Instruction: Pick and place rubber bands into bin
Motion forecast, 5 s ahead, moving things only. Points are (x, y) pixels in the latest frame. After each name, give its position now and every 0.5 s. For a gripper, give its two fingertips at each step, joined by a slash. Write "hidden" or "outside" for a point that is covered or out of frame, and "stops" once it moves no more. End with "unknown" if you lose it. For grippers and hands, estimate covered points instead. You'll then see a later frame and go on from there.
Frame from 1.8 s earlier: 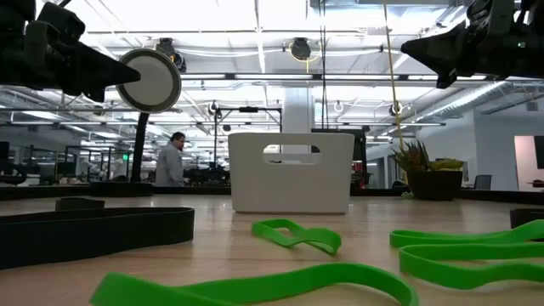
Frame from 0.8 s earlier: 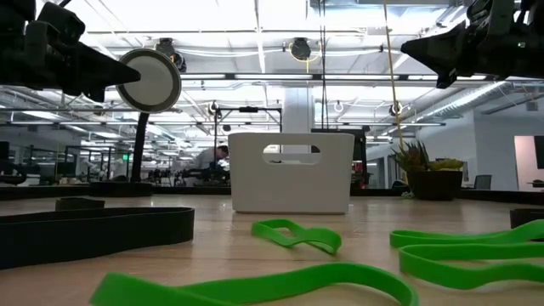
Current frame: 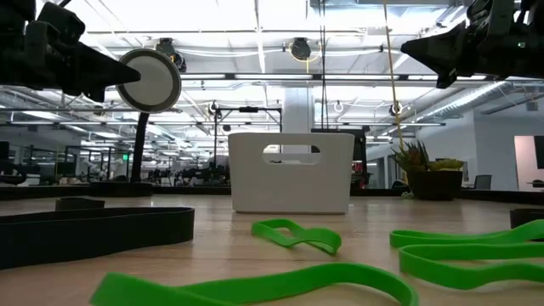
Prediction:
robot's left gripper: (141, 76)/(140, 75) (141, 77)/(140, 75) (141, 76)/(140, 75) (141, 76)/(140, 75) (141, 75)/(140, 73) (141, 64)/(140, 62) (138, 34)/(137, 33) (133, 19)/(133, 18) (135, 24)/(135, 23) stops
robot's right gripper: (404, 61)/(404, 61) (404, 61)/(404, 61) (404, 61)/(404, 61) (404, 61)/(404, 61) (405, 56)/(405, 56) (405, 58)/(405, 58) (408, 56)/(405, 58) (463, 27)/(446, 39) outside outside outside

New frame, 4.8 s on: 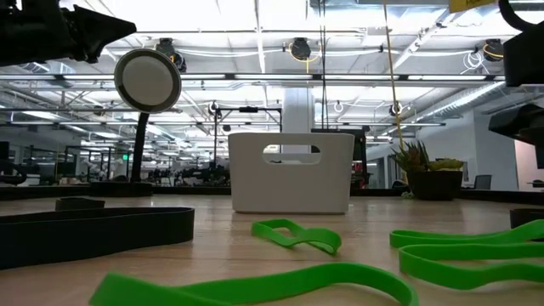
black rubber band: (530, 218) (520, 198) (467, 112) (462, 88) (419, 104) (341, 89) (299, 115) (280, 162) hidden hidden hidden
robot's left gripper: (136, 27)/(136, 26) (136, 27)/(136, 26) (137, 29)/(137, 28) (137, 32)/(137, 31) (137, 33)/(137, 32) (137, 33)/(137, 32) (137, 33)/(138, 33) (138, 36)/(138, 35) (138, 36)/(138, 35) (138, 38)/(139, 38) (142, 76)/(142, 76)
robot's right gripper: outside outside (450, 52)/(450, 52) (436, 60)/(436, 61) (387, 61)/(387, 61) (311, 39)/(311, 39) (295, 115)/(295, 115) (298, 151)/(298, 151) (293, 134)/(292, 134) (324, 43)/(323, 44) (377, 58)/(377, 58)

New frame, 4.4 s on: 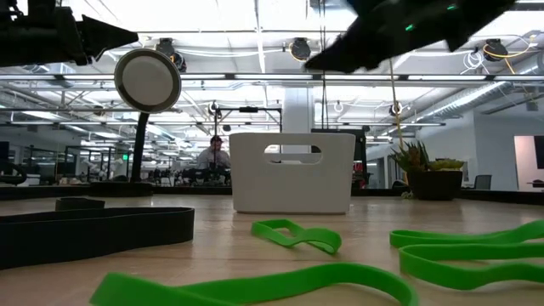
small black rubber band: (80, 206) (80, 206) (80, 206) (80, 206) (80, 206) (81, 206) (87, 206) (107, 100) (120, 67) (129, 59) (157, 69)
robot's left gripper: (138, 36)/(138, 36) (143, 64)/(143, 64) (132, 72)/(132, 71) (165, 69)/(164, 68) (119, 156)/(100, 157) (117, 205)/(25, 223) (96, 219)/(60, 227) (111, 114)/(108, 114) (124, 14)/(123, 14) (120, 67)/(119, 66) (167, 36)/(166, 35)
robot's right gripper: (310, 60)/(308, 62) (371, 55)/(371, 55) (382, 59)/(382, 59) (383, 59)/(383, 59) (382, 55)/(382, 55) (382, 58)/(382, 58) (382, 58)/(382, 58) (382, 58)/(382, 58) (382, 59)/(382, 59) stops

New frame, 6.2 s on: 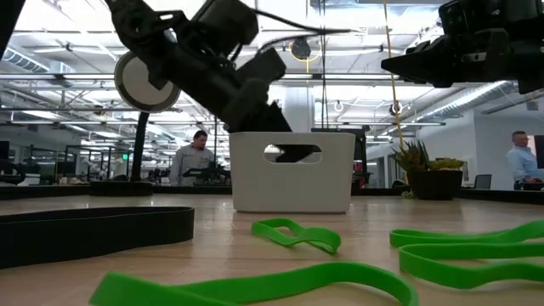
robot's left gripper: (301, 154)/(301, 154) (299, 155)/(302, 156) (279, 39)/(274, 28) (195, 60)/(193, 60) (182, 71)/(182, 71) (156, 5)/(156, 5) (127, 46)/(127, 46) (136, 63)/(135, 63) (140, 66)/(138, 66) (140, 67)/(138, 67) (139, 77)/(136, 76)
robot's right gripper: (382, 63)/(382, 63) (382, 63)/(382, 63) (382, 64)/(382, 64) (381, 64)/(381, 64) (381, 62)/(381, 62) (384, 48)/(384, 48) (385, 54)/(385, 54) (407, 44)/(406, 44) (415, 10)/(403, 17) (457, 109)/(389, 115) outside/(462, 228)

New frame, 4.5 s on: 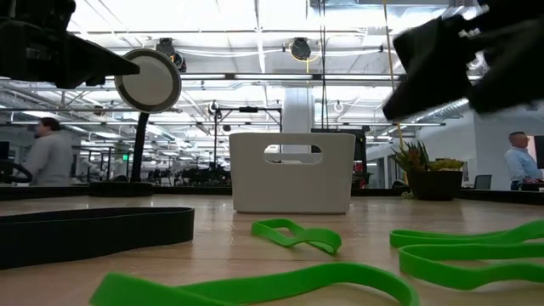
green rubber band: (474, 235) (473, 236) (451, 208) (402, 74) (412, 19) (415, 41) (405, 42) (331, 73) (289, 107) hidden hidden
robot's right gripper: (457, 109)/(389, 115) outside/(462, 228) (468, 246)/(463, 244) (370, 5)/(370, 5) (403, 19)/(403, 19) (424, 54)/(424, 54) (417, 55)/(417, 55) (324, 78)/(324, 78) (298, 106)/(299, 108) (303, 89)/(304, 93) (343, 24)/(343, 24)

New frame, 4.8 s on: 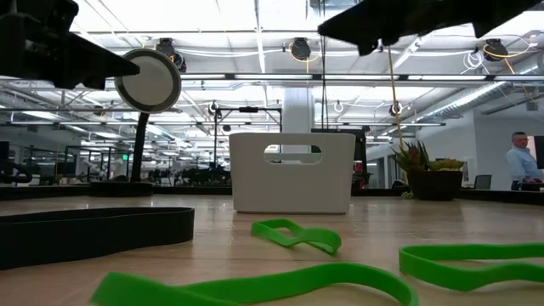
large black rubber band: (90, 235) (90, 235) (90, 235) (90, 235) (90, 235) (90, 235) (90, 235) (89, 232) (95, 182) (102, 53) (88, 78)
robot's left gripper: (140, 67)/(137, 67) (140, 71)/(137, 70) (137, 87)/(135, 85) (112, 67)/(111, 67) (152, 44)/(150, 42) (140, 150)/(93, 132) (152, 216)/(104, 220) (147, 226)/(121, 234) (158, 142)/(156, 142) (142, 4)/(141, 4) (99, 39)/(99, 38)
robot's right gripper: (321, 28)/(321, 28) (378, 19)/(378, 20) (390, 41)/(390, 41) (392, 49)/(392, 49) (392, 50)/(392, 50) (392, 49)/(392, 49) (392, 49)/(392, 49) (392, 49)/(392, 49) (392, 49)/(392, 49) (392, 52)/(392, 52) (391, 59)/(391, 59)

